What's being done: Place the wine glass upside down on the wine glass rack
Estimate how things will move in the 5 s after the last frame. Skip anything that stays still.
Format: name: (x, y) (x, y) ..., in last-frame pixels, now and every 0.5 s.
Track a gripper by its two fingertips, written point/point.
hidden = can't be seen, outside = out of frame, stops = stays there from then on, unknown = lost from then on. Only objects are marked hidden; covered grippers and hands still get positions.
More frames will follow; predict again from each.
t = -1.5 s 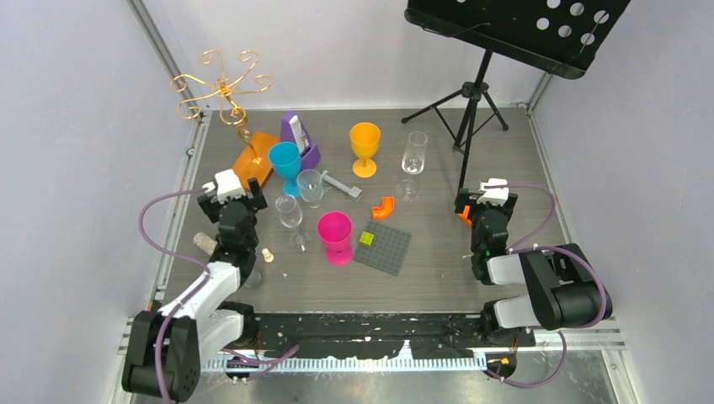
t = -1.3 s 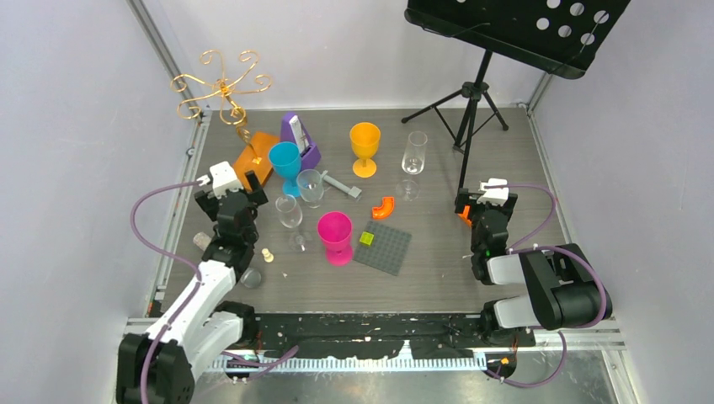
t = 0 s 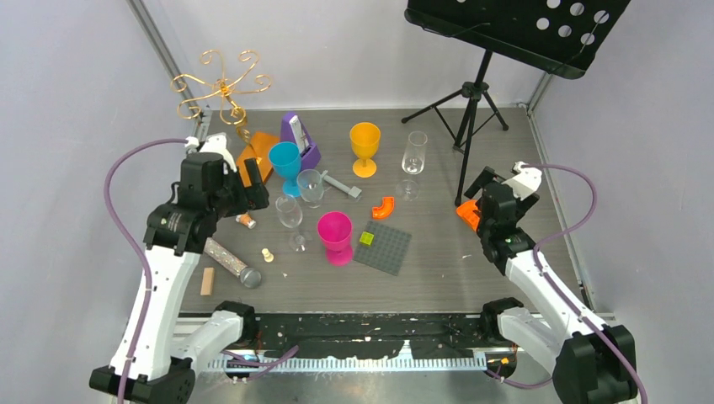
clear wine glass: (292, 220) (292, 220) (292, 220) (292, 220) (291, 221) (293, 221) (291, 199) (289, 176) (293, 161) (304, 152) (318, 137)
robot's left gripper: (232, 199)/(266, 192) (254, 200)/(279, 197) (263, 196)/(281, 196) (268, 197)/(281, 198) (276, 200)/(281, 201) (276, 201)/(277, 201) (266, 189)/(267, 189) (246, 161)/(248, 162) (267, 149)/(268, 149) (272, 139)/(273, 139) (266, 128)/(275, 129)
robot's right gripper: (481, 182)/(510, 199) (473, 188)/(503, 202) (482, 189)/(503, 197) (480, 190)/(500, 197) (479, 191)/(498, 197) (472, 186)/(498, 194) (451, 172)/(474, 178) (403, 147)/(418, 150) (354, 145)/(366, 148) (339, 157)/(347, 160) (341, 158)/(341, 158)

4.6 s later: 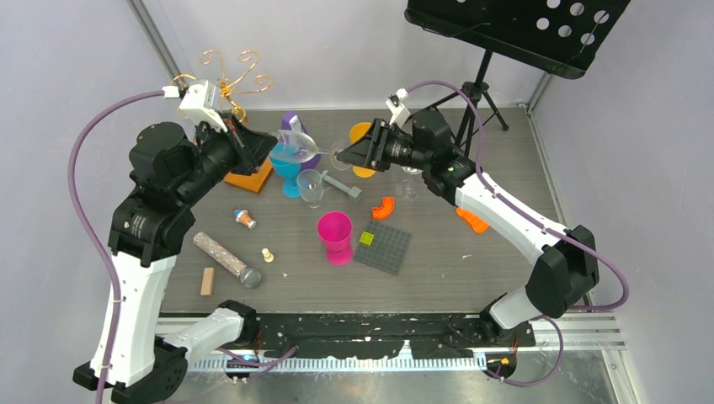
clear wine glass: (307, 150) (323, 132) (339, 114) (343, 156) (330, 189) (322, 194) (318, 191) (321, 190) (310, 195) (261, 201) (245, 208)
robot's left gripper: (274, 137)/(275, 137) (261, 129)/(276, 129) (252, 129)/(276, 132) (279, 125)/(302, 146) (323, 156)/(341, 179) (331, 164)/(344, 181) (339, 173)/(343, 179) (344, 172)/(344, 173) (329, 177)/(330, 178) (268, 176)/(269, 176) (244, 191)/(246, 190)
robot's right gripper: (339, 157)/(345, 159) (345, 155)/(345, 155) (390, 125)/(391, 125) (396, 130)/(397, 128) (369, 138)/(369, 136) (357, 145)/(357, 143) (355, 144)/(356, 141) (355, 143)/(356, 140) (346, 153)/(357, 123) (332, 138)/(346, 100) (288, 100)/(309, 81)

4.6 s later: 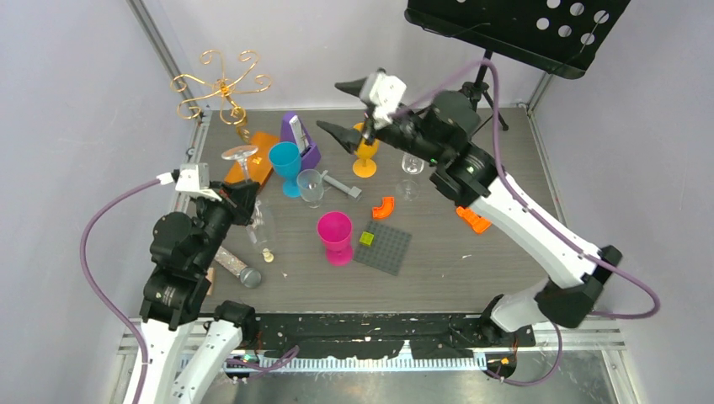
clear wine glass: (252, 204) (242, 210) (238, 186) (240, 169) (246, 158) (252, 146) (251, 143) (250, 142) (249, 138) (248, 132) (243, 133)
robot's left gripper: (256, 181)/(257, 180) (243, 188)/(245, 188) (239, 167)/(241, 167) (219, 151)/(221, 151) (243, 143)/(244, 143) (252, 132)/(253, 133) (253, 127)/(254, 128) (252, 125)/(253, 125) (251, 125)/(252, 125) (247, 117)/(249, 118) (240, 117)/(242, 117)
robot's right gripper: (318, 121)/(335, 86) (287, 101)/(308, 89) (305, 121)/(325, 111) (341, 135)/(363, 120) (352, 147)/(375, 130) (355, 148)/(378, 131) stops

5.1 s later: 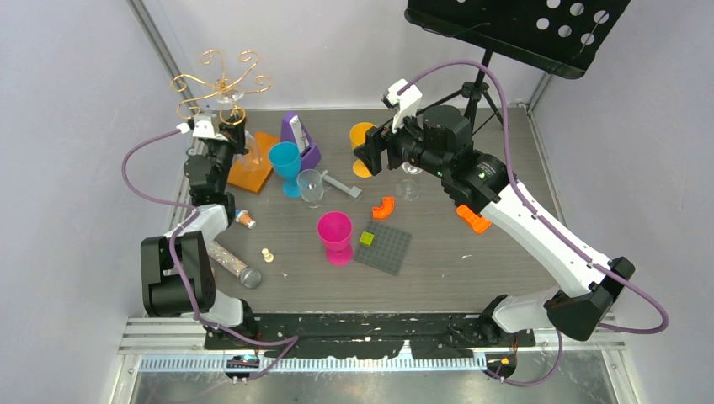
robot's left gripper: (239, 116)/(241, 116) (238, 122)/(239, 122) (238, 125)/(239, 125) (244, 126)/(245, 127) (243, 125)/(244, 125) (248, 127)/(250, 128) (241, 127)/(248, 128) (230, 130)/(247, 131) (197, 156)/(231, 146) (210, 207)/(236, 186) (219, 209)/(246, 190)
robot's right gripper: (356, 151)/(379, 133) (355, 152)/(379, 134) (355, 152)/(378, 134) (355, 152)/(378, 134) (354, 153)/(377, 135) (354, 154)/(377, 136) (354, 156)/(377, 137) (354, 156)/(377, 137) (385, 131)/(412, 125) (377, 148)/(404, 143) (337, 185)/(361, 174)

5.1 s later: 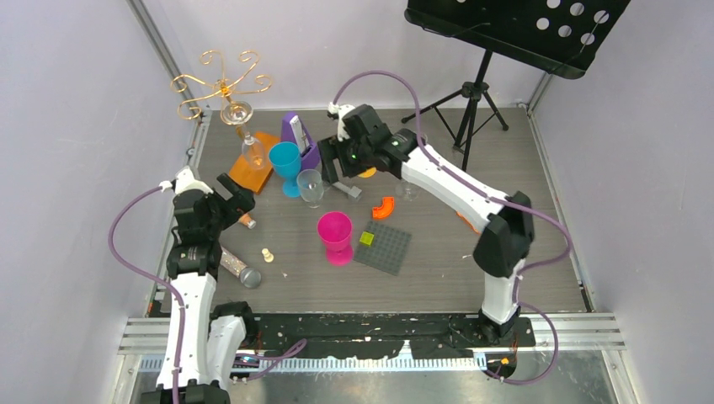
blue plastic goblet: (287, 167) (287, 167) (287, 167) (288, 167) (289, 165) (286, 163) (288, 152) (294, 152) (296, 147) (308, 134) (322, 126)
robot's left gripper: (223, 210)/(250, 191) (225, 212)/(253, 196) (226, 213)/(255, 197) (227, 213)/(255, 197) (228, 213)/(256, 197) (228, 213)/(256, 197) (228, 214)/(256, 198) (228, 215)/(256, 199) (228, 216)/(256, 199) (222, 214)/(250, 197) (221, 188)/(244, 170)
robot's right gripper: (324, 178)/(348, 169) (296, 158)/(319, 157) (290, 150)/(309, 154) (294, 154)/(306, 155) (298, 153)/(301, 153) (301, 153)/(301, 153) (304, 138)/(305, 138) (311, 142)/(312, 142) (315, 135)/(316, 134) (324, 124)/(324, 124) (362, 103)/(363, 103)

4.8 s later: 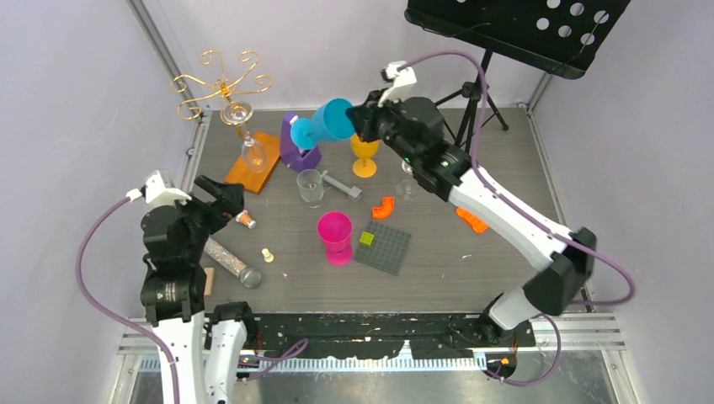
blue plastic goblet: (324, 125) (318, 127) (311, 133) (306, 137) (305, 139) (306, 144) (298, 150) (247, 171) (222, 178) (212, 168) (213, 145)
robot's left gripper: (215, 202)/(241, 183) (263, 161)/(268, 148) (281, 131)/(271, 122) (301, 122)/(294, 115) (296, 112)/(294, 111) (296, 112)/(295, 112) (289, 116)/(288, 116) (235, 141)/(236, 141) (214, 160)/(215, 160) (200, 144)/(202, 143) (206, 121)/(207, 121)
robot's right gripper: (348, 112)/(349, 111) (351, 115)/(352, 114) (343, 138)/(343, 137) (338, 145)/(339, 144) (334, 156)/(335, 155) (337, 163)/(338, 162) (321, 181)/(338, 164) (331, 183)/(351, 161) (350, 181)/(366, 162) (364, 188)/(380, 168) (369, 192)/(385, 172)

